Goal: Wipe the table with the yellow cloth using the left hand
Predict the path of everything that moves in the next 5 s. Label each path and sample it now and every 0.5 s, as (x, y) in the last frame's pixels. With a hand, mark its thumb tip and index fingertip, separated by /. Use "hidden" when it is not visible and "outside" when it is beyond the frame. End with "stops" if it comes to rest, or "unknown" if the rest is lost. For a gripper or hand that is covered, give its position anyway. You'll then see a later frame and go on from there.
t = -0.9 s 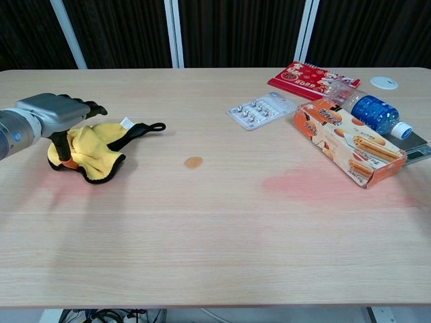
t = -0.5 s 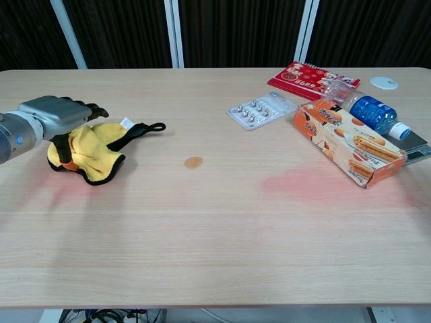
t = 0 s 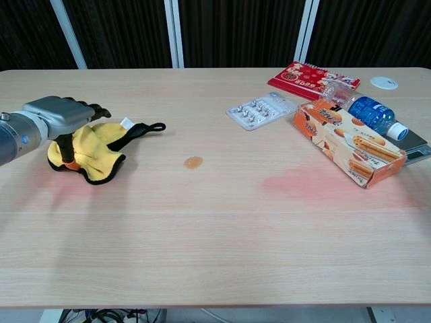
yellow cloth with black trim: (94, 149) (97, 145) (95, 140) (103, 126) (143, 112) (189, 125) (200, 146) (172, 143) (178, 147) (213, 160) (208, 158)
five-fingered robot hand: (79, 168)/(110, 117) (86, 164)/(116, 117) (98, 148)/(113, 120) (111, 128)/(121, 106) (149, 117)/(159, 92) (193, 130)/(205, 107) (203, 152)/(217, 132) (174, 150)/(188, 131) (179, 154)/(193, 135) (212, 170)/(227, 150) (206, 167)/(222, 147)

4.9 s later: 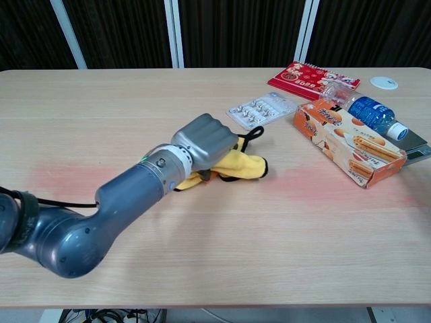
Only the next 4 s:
yellow cloth with black trim: (220, 163) (157, 138) (186, 156) (196, 164) (126, 123) (51, 82) (52, 123) (65, 142) (65, 142)
five-fingered robot hand: (218, 173)/(234, 153) (158, 145)/(173, 126) (186, 165)/(202, 145) (196, 174)/(212, 153) (131, 129)/(145, 108) (66, 88)/(64, 61) (38, 121)/(51, 73) (17, 125)/(30, 57) outside

